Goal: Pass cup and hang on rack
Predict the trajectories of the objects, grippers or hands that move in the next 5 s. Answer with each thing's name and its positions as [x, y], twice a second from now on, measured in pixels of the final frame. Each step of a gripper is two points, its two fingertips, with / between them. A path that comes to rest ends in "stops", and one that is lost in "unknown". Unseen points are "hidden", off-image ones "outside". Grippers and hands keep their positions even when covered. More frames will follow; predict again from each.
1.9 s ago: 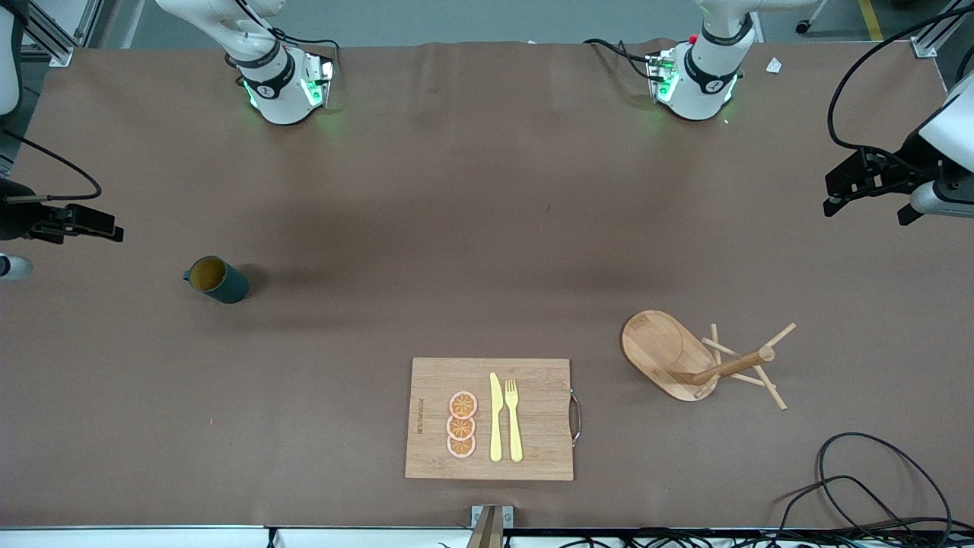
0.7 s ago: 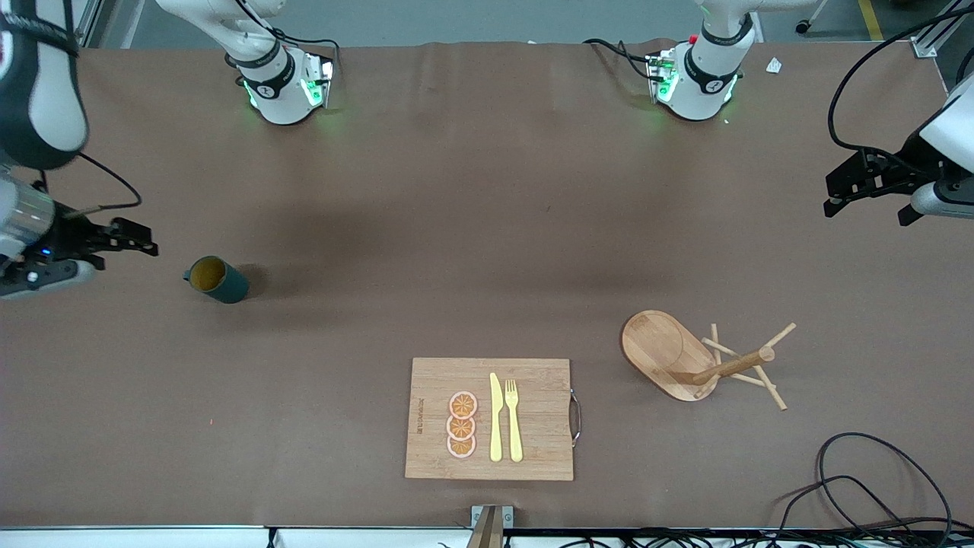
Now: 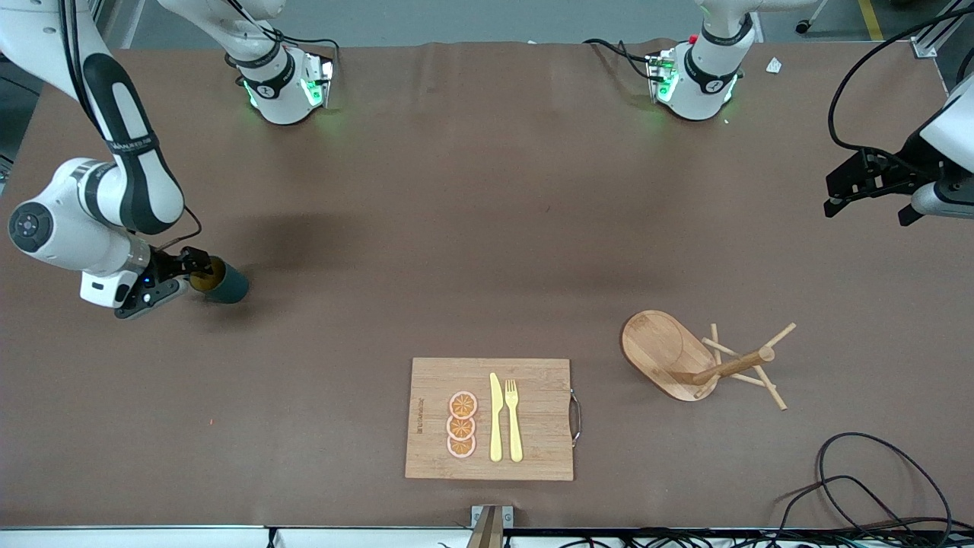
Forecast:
dark teal mug: [216, 280] [217, 280] [234, 277] [302, 264] [409, 239] [479, 240] [502, 245] [508, 250] stops
robot's left gripper: [830, 212]/[899, 220] [830, 212]/[899, 220] [830, 212]/[899, 220] [830, 212]/[899, 220] [830, 213]/[899, 220] [830, 213]/[899, 220] [830, 213]/[899, 220] [826, 213]/[895, 221] [784, 201]/[850, 212] [710, 197]/[772, 206] [647, 214]/[705, 221]
robot's right gripper: [170, 290]/[207, 271] [187, 291]/[209, 278] [212, 286]/[213, 285] [279, 269]/[281, 268] [393, 236]/[395, 236] [462, 238]/[464, 238] [484, 242]/[485, 242] [489, 246]/[491, 246] [487, 243]/[504, 243] [431, 246]/[478, 243] [254, 274]/[306, 267]

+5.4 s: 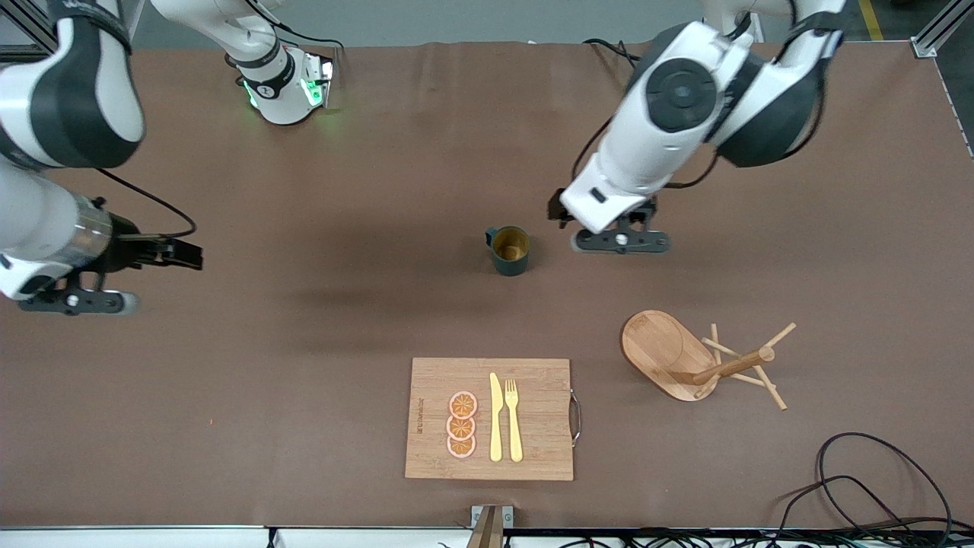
robot's left gripper: [565, 223]/[618, 225] [495, 220]/[540, 204] [480, 216]/[515, 192] [478, 238]/[509, 213] [479, 251]/[509, 226] [480, 251]/[505, 230] [489, 250]/[503, 239] [492, 250]/[499, 245] [488, 251]/[495, 246] [490, 247]/[498, 242] [494, 234]/[503, 228]
robot's right gripper: [143, 263]/[199, 264] [83, 250]/[139, 252] [71, 251]/[129, 253] [75, 245]/[129, 251] [80, 235]/[135, 240] [62, 195]/[118, 200] [55, 173]/[113, 178] [52, 172]/[111, 177] [52, 172]/[113, 176] [53, 160]/[113, 165] [38, 150]/[101, 153]

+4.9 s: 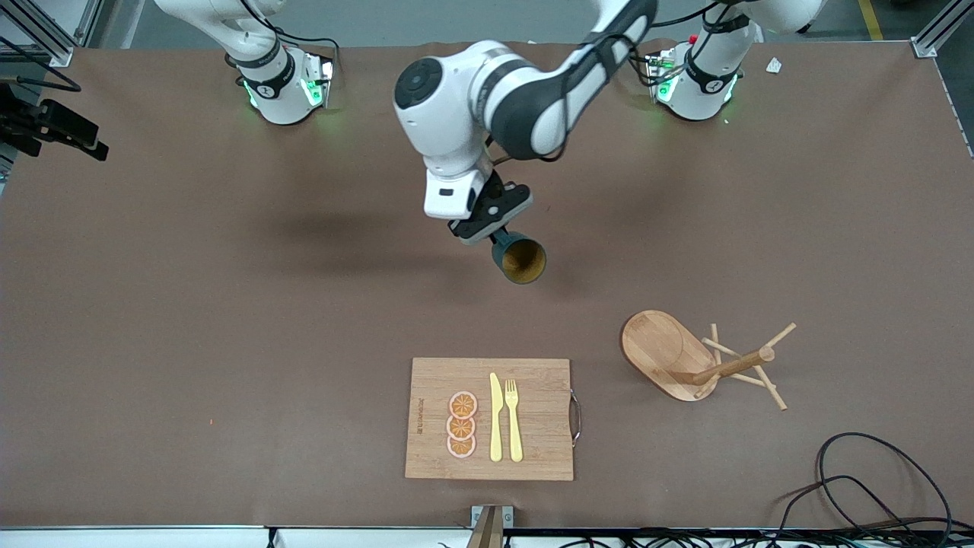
dark teal mug: [519, 257] [535, 253] [583, 260] [641, 281] [672, 308] [690, 320] [709, 329] [709, 335] [705, 344] stops
robot's left gripper: [493, 239]/[502, 233] [504, 231]/[514, 225] [577, 245]/[585, 238] [649, 265]/[656, 258] [691, 304]/[694, 296] [714, 314]/[715, 306] [728, 321]/[729, 314] [731, 324]/[732, 314] [740, 335]/[742, 309] [767, 318]/[775, 294] [764, 269]/[811, 261]

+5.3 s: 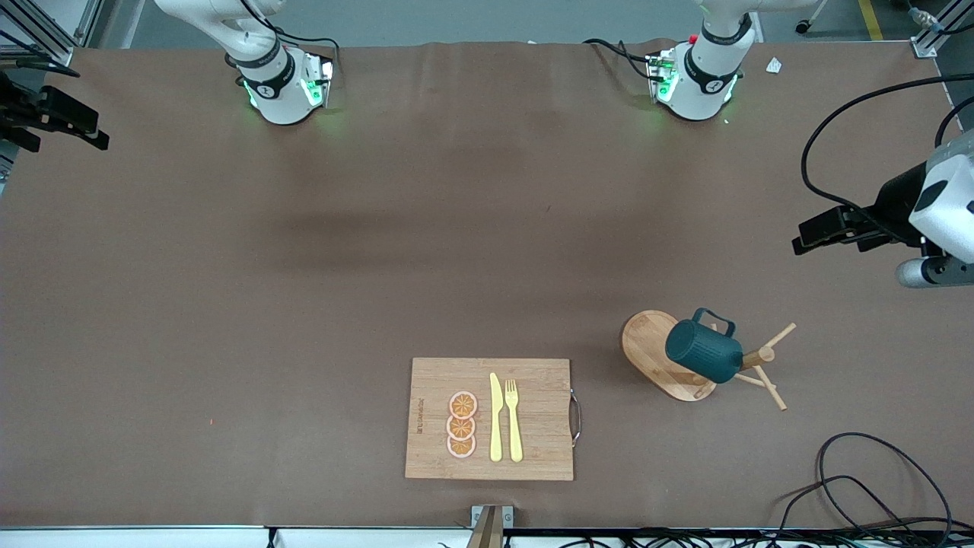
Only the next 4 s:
robot's left gripper: [798, 248]/[856, 245] [814, 225]/[877, 225] [807, 191]/[870, 192] [801, 189]/[867, 190] [804, 208]/[872, 209] [821, 217]/[888, 216] [819, 216]/[886, 216] [820, 221]/[888, 224] unknown

